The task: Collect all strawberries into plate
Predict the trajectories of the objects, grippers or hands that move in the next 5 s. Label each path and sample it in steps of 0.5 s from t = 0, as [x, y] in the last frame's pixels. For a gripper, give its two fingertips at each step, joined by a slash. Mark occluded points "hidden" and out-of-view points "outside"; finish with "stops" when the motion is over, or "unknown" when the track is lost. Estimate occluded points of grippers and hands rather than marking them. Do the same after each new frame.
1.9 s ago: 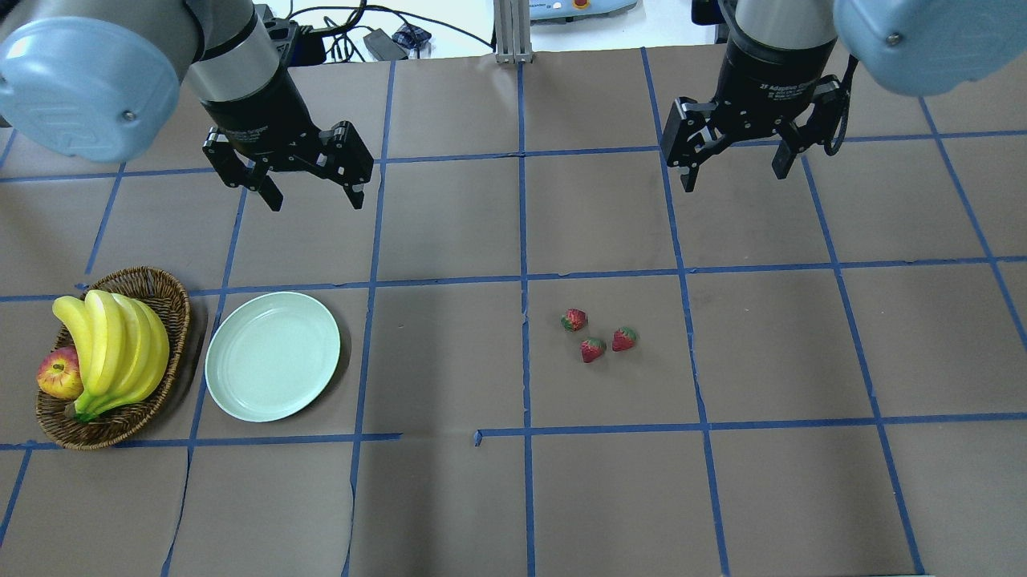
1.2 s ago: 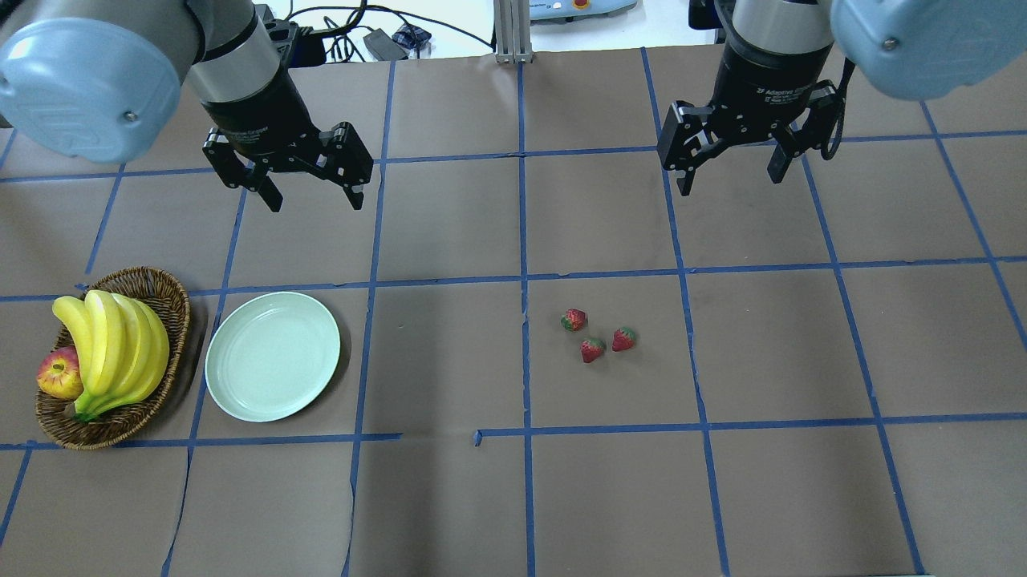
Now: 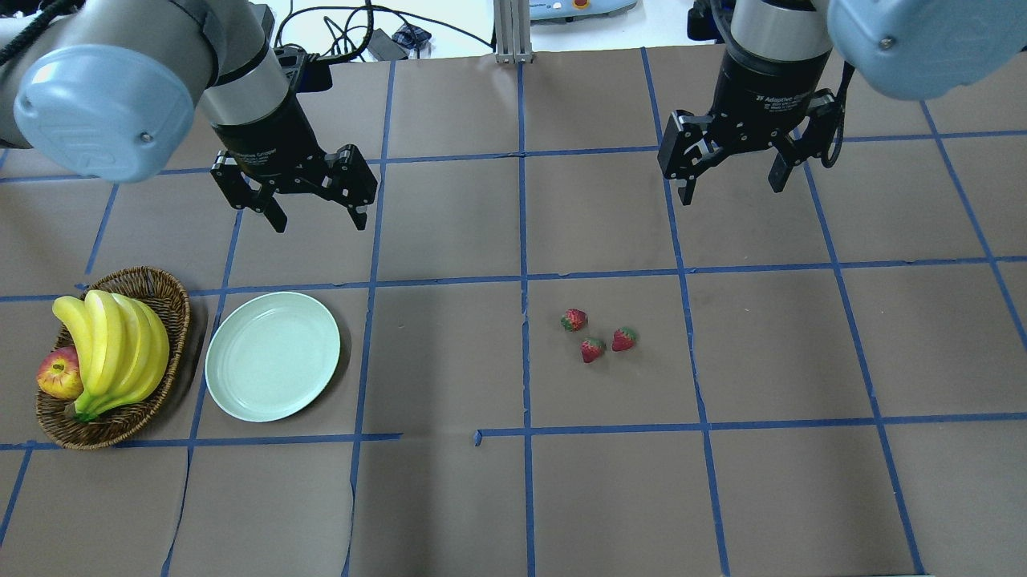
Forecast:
robot's left gripper: [287, 228]/[360, 225] [281, 227]/[355, 224] [262, 218]/[336, 219] [268, 225]/[339, 227] [273, 232]/[342, 234] [274, 234]/[344, 236] stops
robot's right gripper: [687, 199]/[770, 187] [688, 196]/[771, 184] [677, 194]/[755, 183] [662, 233]/[732, 220] [634, 283]/[697, 275] [623, 299]/[686, 307] [621, 294]/[680, 313] [605, 284]/[655, 316] [604, 293]/[650, 328] [605, 311]/[645, 342] [611, 325]/[637, 343]

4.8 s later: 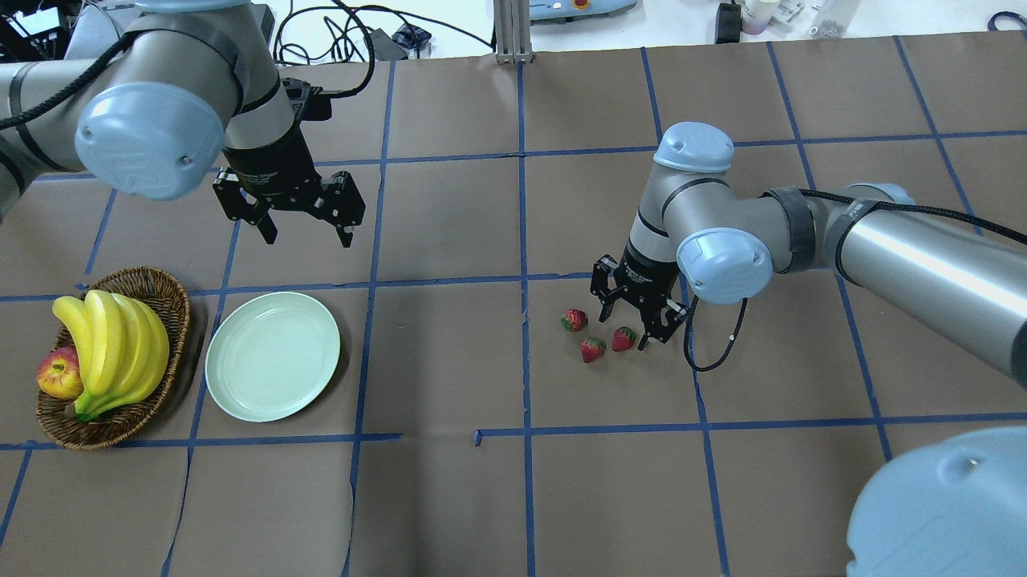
red strawberry: [624, 338] [623, 334] [627, 289] [581, 260] [511, 302] [490, 325] [485, 344] [491, 354] stops
robot's right gripper: [607, 319]/[641, 344] [618, 326]/[635, 336] [625, 288]/[643, 297] [573, 253]/[593, 260] [502, 295]/[522, 300] [473, 320]/[493, 324] [473, 332]/[495, 336] [458, 307]/[514, 319] [507, 279]/[570, 284] [566, 302]/[625, 291] [568, 320]/[622, 306]

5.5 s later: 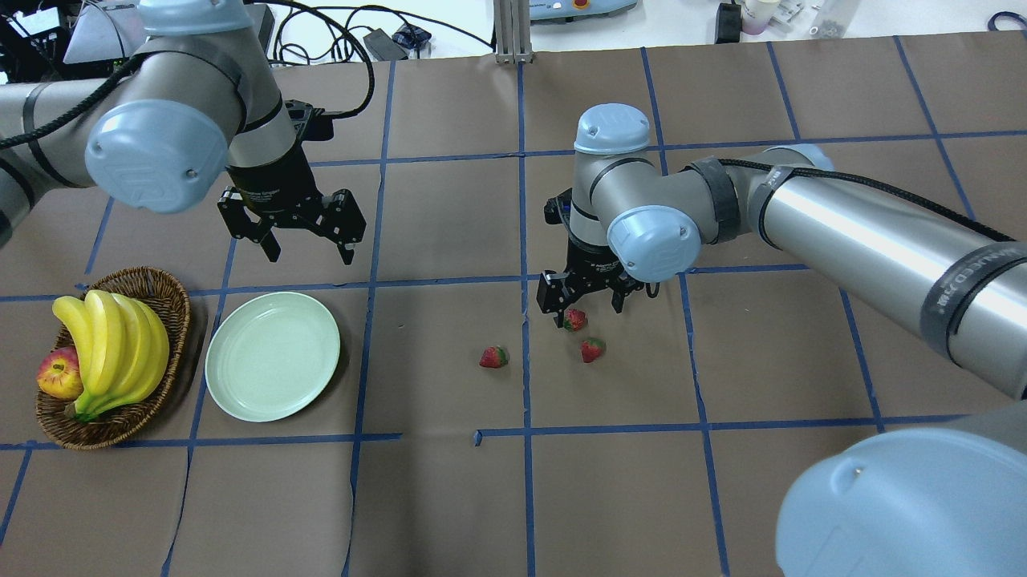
red strawberry: [573, 319] [574, 318] [574, 317] [569, 294] [535, 278] [490, 298] [469, 312] stops
robot's right gripper: [558, 321]/[612, 309] [551, 323]/[603, 314] [564, 326]/[587, 322] [558, 298]/[580, 295] [518, 284]/[541, 279] [474, 308]/[496, 302] [459, 321]/[481, 314] [441, 314]/[493, 297] [481, 289]/[536, 269] [539, 296]/[595, 278] [561, 344]/[617, 326]

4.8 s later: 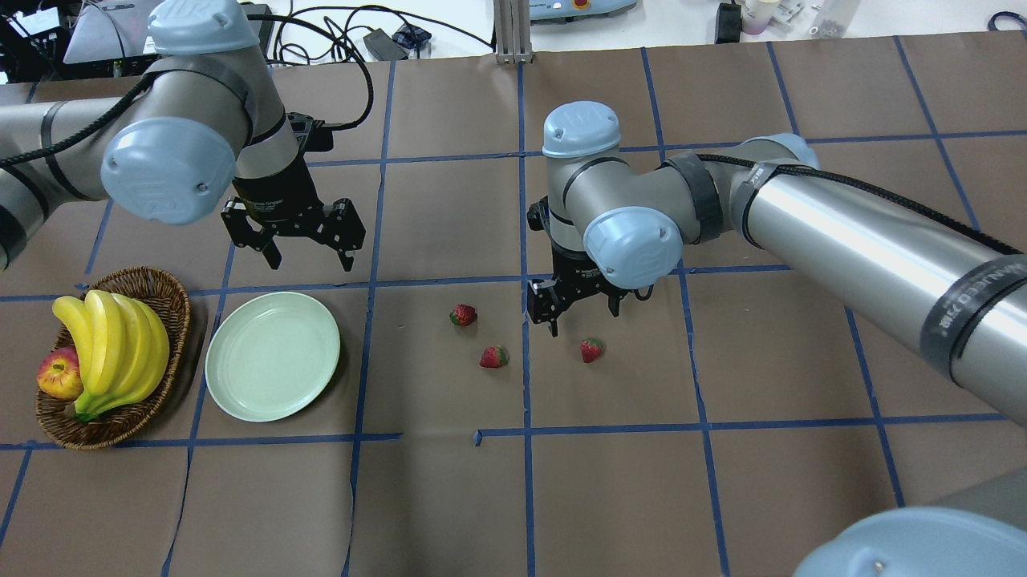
red strawberry: [592, 348] [592, 348] [592, 348] [584, 328] [568, 291] [552, 253] [482, 259] [429, 303] [419, 320] [417, 333] [414, 345]
robot's left gripper: [281, 265]/[347, 266] [289, 273]/[354, 275] [289, 275]/[354, 277] [288, 274]/[353, 277] [285, 266]/[351, 268] [277, 257]/[343, 259] [250, 250]/[317, 249] stops
robot's right gripper: [555, 327]/[611, 310] [566, 356]/[621, 339] [572, 362]/[621, 347] [588, 361]/[605, 356] [585, 326]/[602, 321] [555, 263]/[573, 260] [476, 270]/[495, 267] [418, 314]/[436, 310] [409, 343]/[426, 339] [407, 351]/[438, 343] [415, 323]/[464, 311]

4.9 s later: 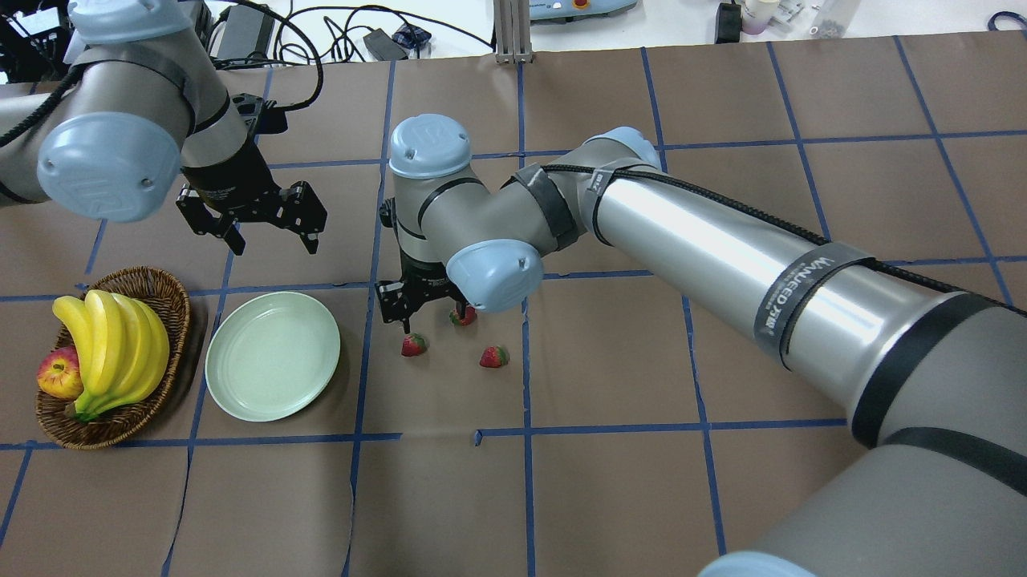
red strawberry: [414, 345] [413, 345] [412, 345] [411, 345] [411, 345] [411, 345] [405, 345] [397, 324] [321, 300] [276, 320] [237, 342]
robot's left gripper: [245, 250]/[312, 248] [251, 244]/[318, 244] [290, 248]/[355, 250] [341, 273]/[402, 275] [377, 314]/[431, 318] [391, 332]/[437, 337] [396, 342]/[415, 345] [392, 326]/[409, 329] [313, 299]/[331, 303] [231, 321]/[248, 327] [219, 327]/[258, 336]
robot's right gripper: [413, 329]/[458, 317] [479, 263]/[546, 253] [570, 212]/[646, 209] [622, 204]/[702, 199] [638, 205]/[719, 202] [639, 210]/[720, 207] stops

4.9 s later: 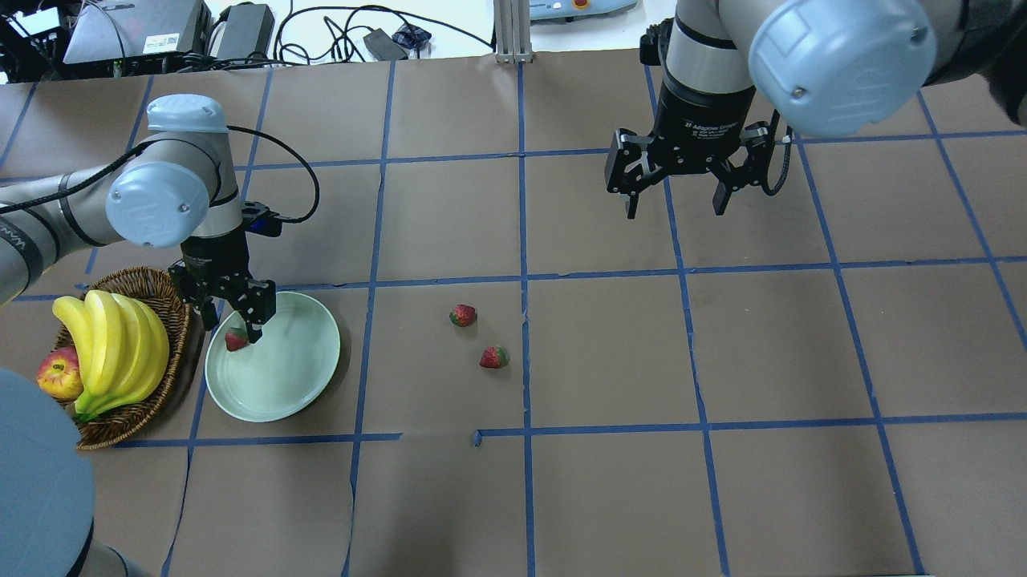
red strawberry: [464, 316] [464, 316] [464, 316] [464, 316] [464, 316] [461, 313] [433, 300] [342, 282] [255, 320] [229, 356] [228, 357]
red strawberry: [236, 338] [245, 372] [251, 381] stops
robot's left gripper: [218, 329]/[252, 338] [271, 283]/[328, 290] [364, 280]/[418, 281] [418, 301]/[470, 304] [450, 320]/[479, 322] [453, 321]/[480, 323] [436, 304]/[455, 307] [331, 283]/[349, 289] [250, 319]/[268, 329] [260, 307]/[310, 327] [357, 305]/[412, 312]

